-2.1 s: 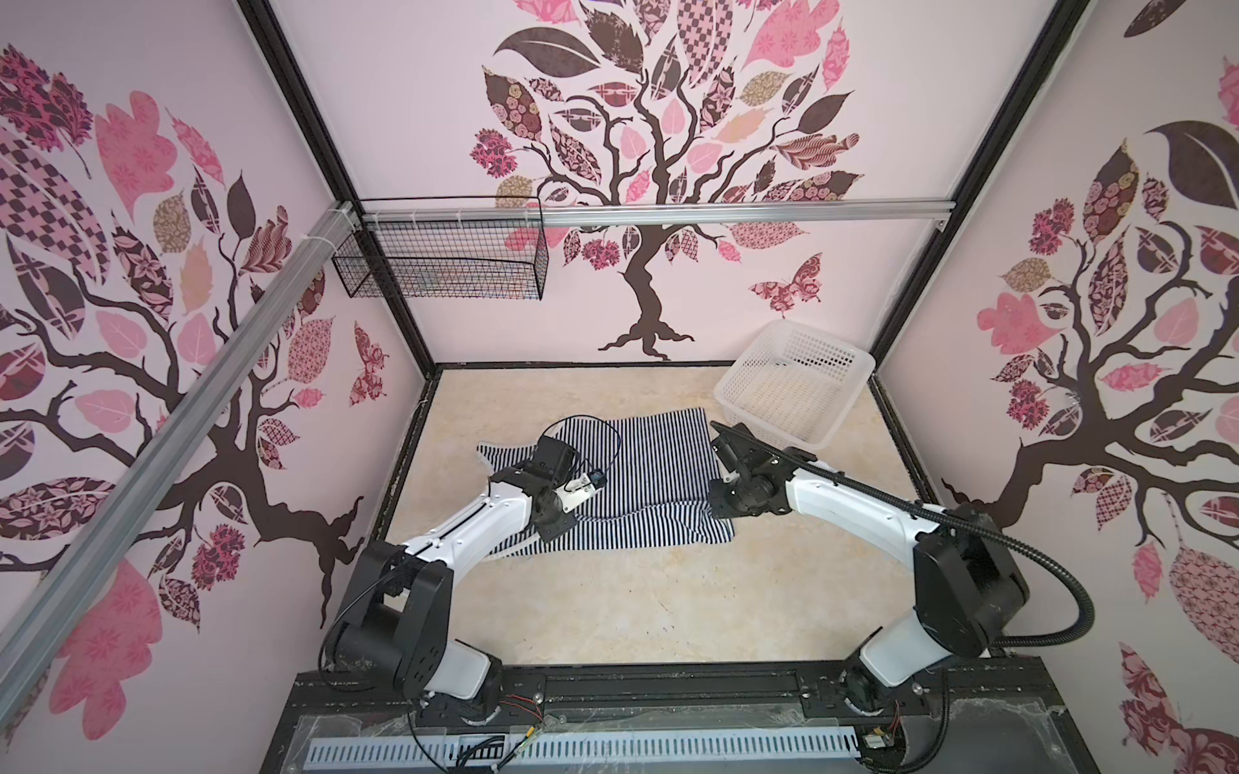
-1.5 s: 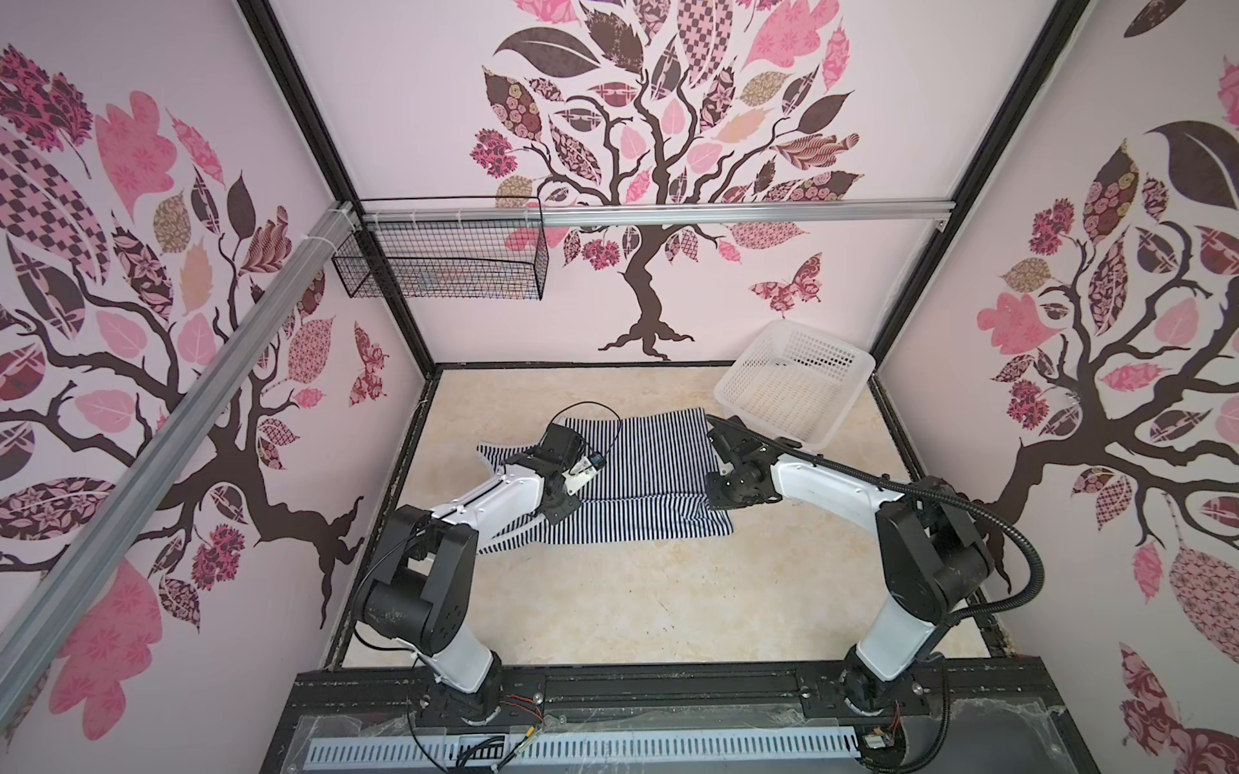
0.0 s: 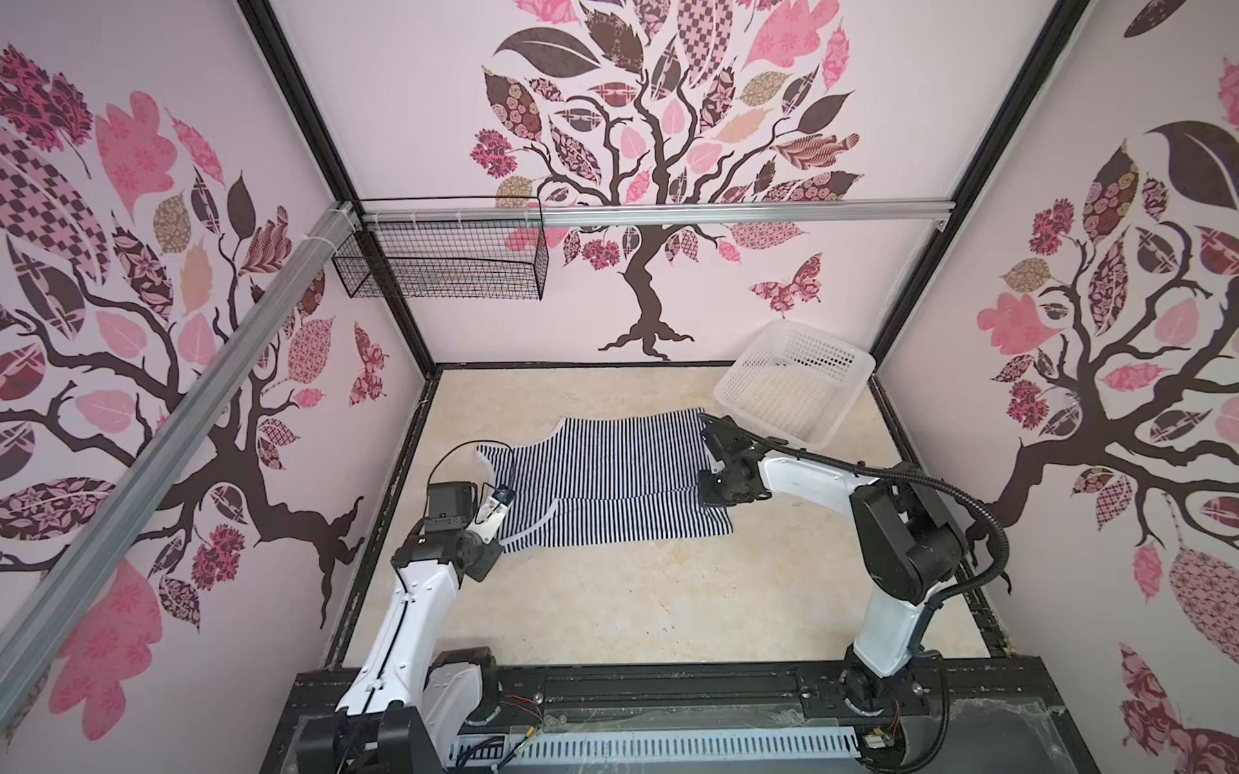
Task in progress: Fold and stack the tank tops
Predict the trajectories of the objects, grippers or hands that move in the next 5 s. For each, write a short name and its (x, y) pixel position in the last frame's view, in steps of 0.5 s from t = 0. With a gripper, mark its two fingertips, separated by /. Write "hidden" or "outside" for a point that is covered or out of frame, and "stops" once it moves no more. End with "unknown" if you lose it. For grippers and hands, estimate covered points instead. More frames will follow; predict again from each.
left gripper: (496, 557)/(482, 571) (480, 557)/(468, 573) (486, 553)/(476, 567) (490, 551)/(479, 562) (480, 552)/(471, 560) (473, 553)/(468, 559) (480, 552)/(476, 558) (471, 546)/(468, 551) (466, 535)/(460, 543) (459, 523)/(451, 534) (464, 517)/(454, 530)
right gripper: (701, 490)/(705, 503) (707, 484)/(710, 497) (697, 526)/(701, 540) (694, 532)/(699, 546) (693, 535)/(699, 548) (693, 538)/(698, 550) (691, 538)/(697, 550) (691, 541)/(697, 551) (687, 536)/(693, 546) (683, 529)/(687, 539) (677, 525)/(681, 535)

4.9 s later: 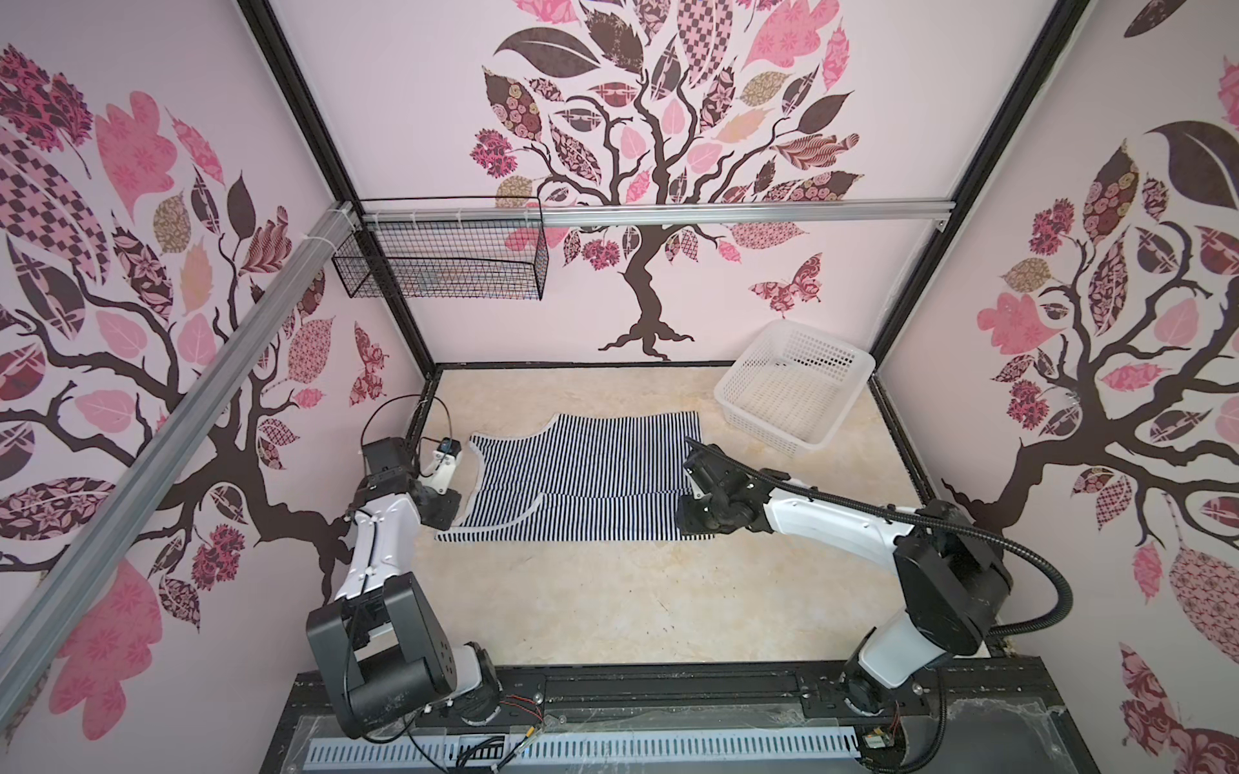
striped tank top: (596, 482) (594, 482) (596, 496) (609, 516) stops
white plastic basket: (796, 385) (796, 385) (796, 385) (796, 385) (796, 385) (797, 385) (798, 385) (798, 385) (803, 385) (816, 383) (823, 383)
left gripper: (455, 515)/(445, 528) (489, 524)/(480, 536) (490, 542)/(480, 556) (490, 558)/(478, 570) (533, 490)/(522, 503) (564, 450)/(554, 462) (580, 437)/(572, 446) stops
right gripper: (679, 524)/(683, 534) (669, 526)/(673, 536) (677, 544)/(681, 554) (687, 570)/(691, 579) (685, 505)/(689, 518) (692, 461)/(694, 473) (700, 439)/(701, 451) (700, 435)/(702, 447) (711, 436)/(714, 448) (738, 440)/(741, 452) (701, 443)/(703, 455)

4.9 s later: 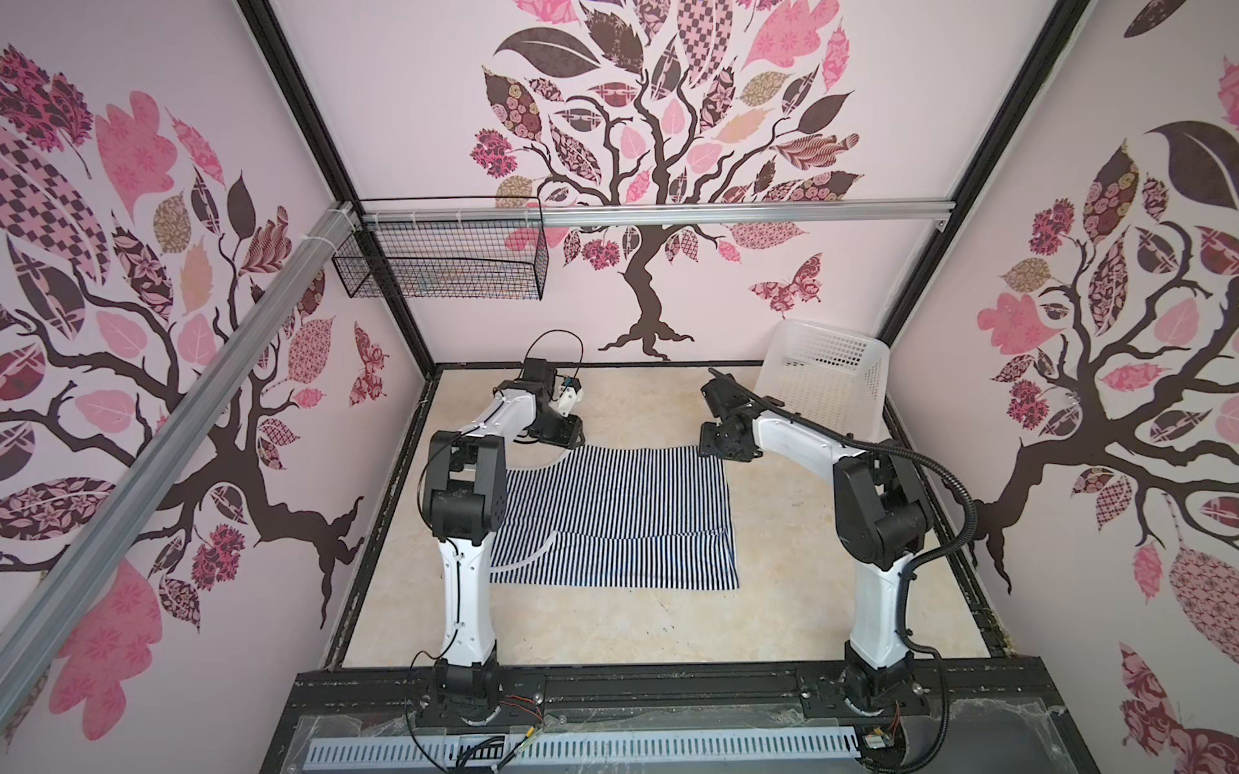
left gripper: (585, 441)/(577, 449) (585, 443)/(577, 451) (582, 443)/(576, 449) (579, 443)/(575, 447) (578, 442)/(574, 446) (577, 441)/(573, 445) (576, 442)/(572, 446) (572, 446)/(569, 450) (565, 456)/(561, 460) (557, 473)/(553, 477) (552, 495)/(548, 499)
right gripper: (701, 445)/(703, 457) (701, 432)/(705, 443) (701, 440)/(705, 449) (701, 443)/(705, 449) (701, 442)/(705, 448) (701, 441)/(705, 447) (706, 447)/(710, 453) (715, 457)/(717, 462) (723, 471)/(724, 476) (727, 486)/(728, 492) (728, 501)/(730, 507)

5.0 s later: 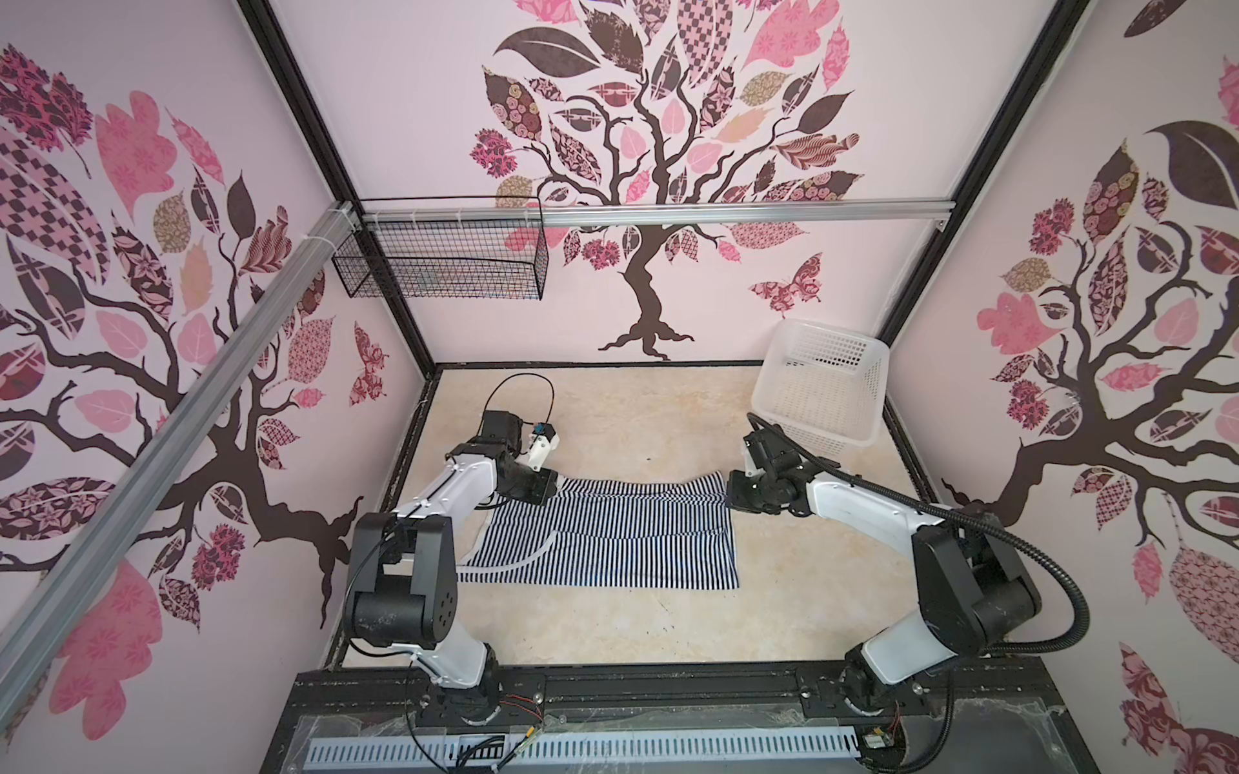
left gripper: (552, 495)/(548, 499) (552, 521)/(548, 524) (550, 524)/(544, 530) (560, 518)/(550, 528) (571, 517)/(561, 526) (571, 518)/(561, 528) (568, 519)/(558, 528) (535, 478)/(527, 485) (507, 464)/(501, 468) stops
right gripper: (728, 501)/(730, 507) (730, 515)/(732, 521) (726, 513)/(730, 521) (712, 488)/(718, 499) (710, 486)/(716, 497) (720, 492)/(724, 502) (719, 487)/(723, 497) (701, 504)/(705, 514) (693, 516)/(697, 526) stops

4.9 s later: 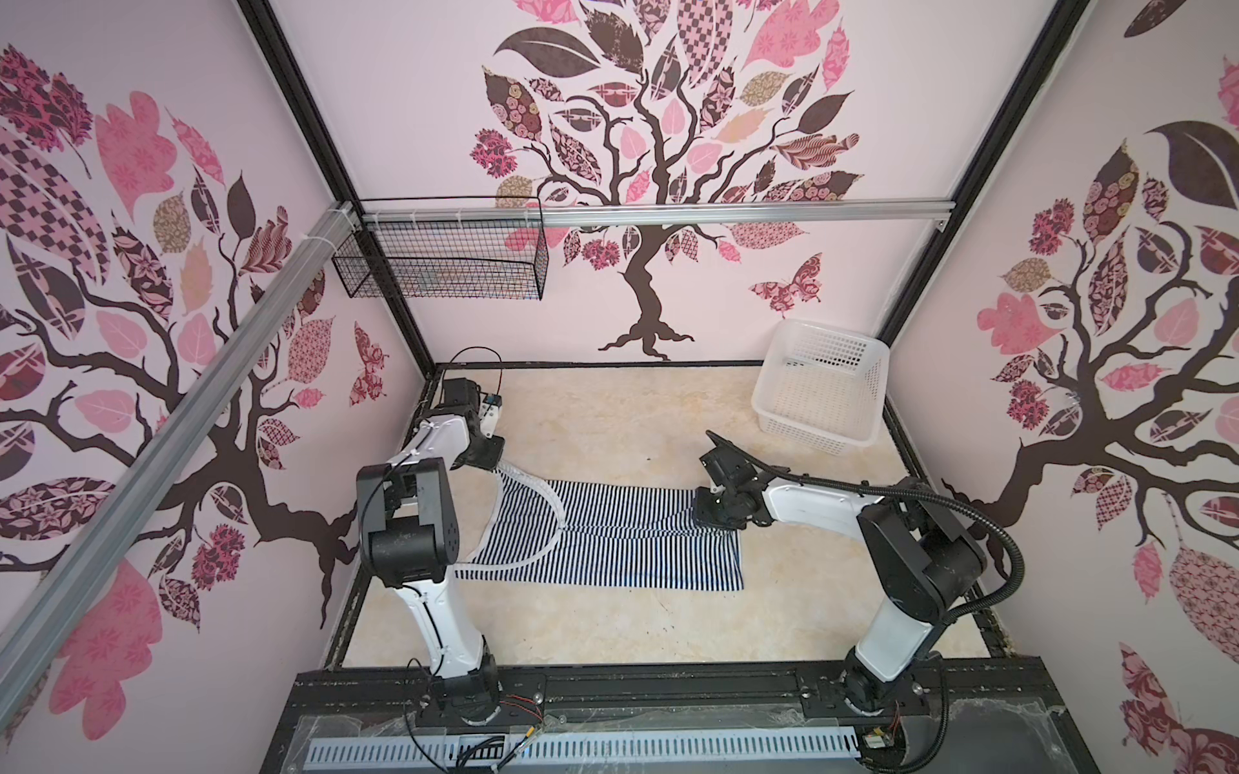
striped tank top: (610, 536) (610, 536) (610, 536) (610, 536) (613, 536) (618, 539) (619, 540) (618, 538) (618, 527) (639, 504) (643, 499)
left gripper: (498, 464)/(492, 468) (496, 470)/(490, 474) (490, 478)/(484, 482) (490, 493)/(484, 497) (487, 501)/(480, 506) (487, 497)/(477, 504) (522, 492)/(511, 501) (546, 489)/(535, 498) (555, 471)/(547, 479) (601, 428)/(593, 435) (601, 458)/(593, 465)

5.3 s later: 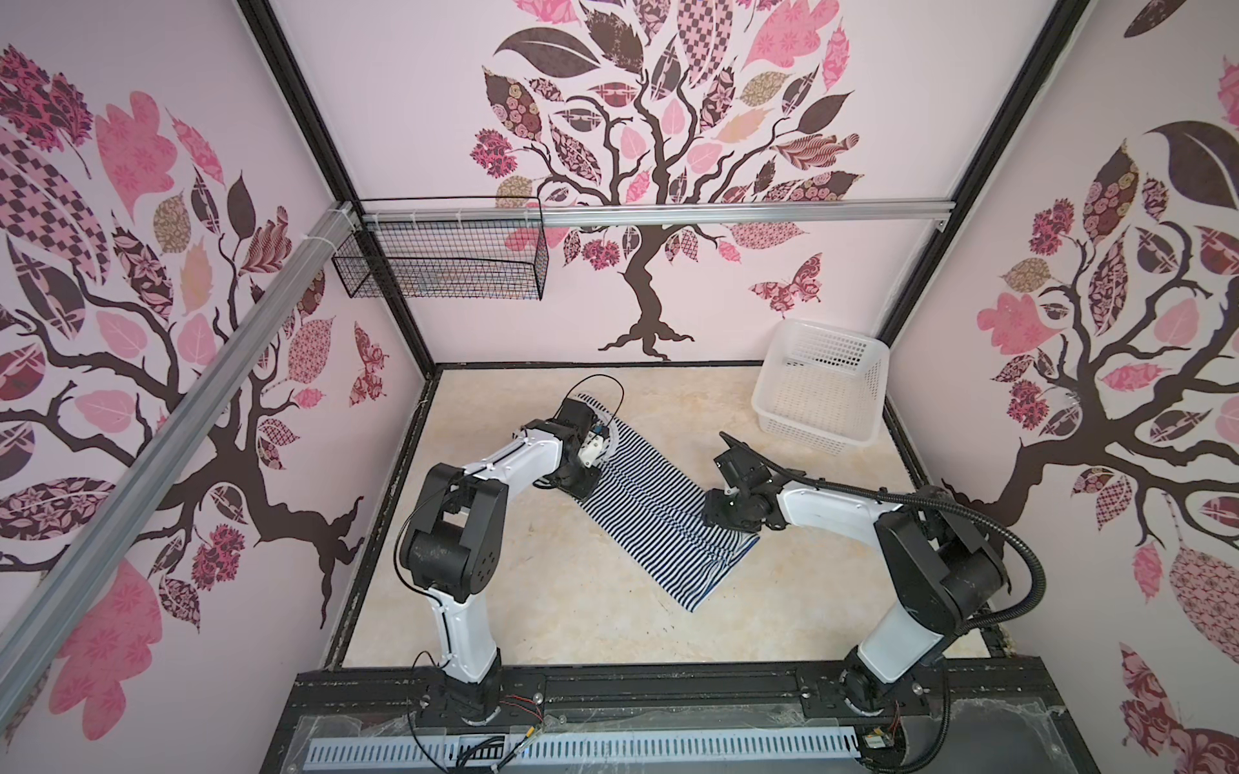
left gripper: (594, 490)/(585, 497) (601, 476)/(592, 484) (611, 451)/(601, 459) (591, 458)/(581, 469) (570, 518)/(556, 534) (568, 574)/(547, 593) (572, 582)/(549, 600) (574, 582)/(550, 600) (575, 583)/(552, 600) (577, 586)/(555, 601) (583, 588)/(563, 600)
right gripper: (703, 515)/(707, 524) (697, 520)/(701, 529) (664, 552)/(669, 562) (652, 557)/(658, 569) (667, 571)/(674, 585) (678, 588)/(687, 603) (675, 586)/(684, 599) (674, 582)/(682, 595) (666, 582)/(676, 593) (669, 589)/(679, 598) (676, 592)/(681, 600)

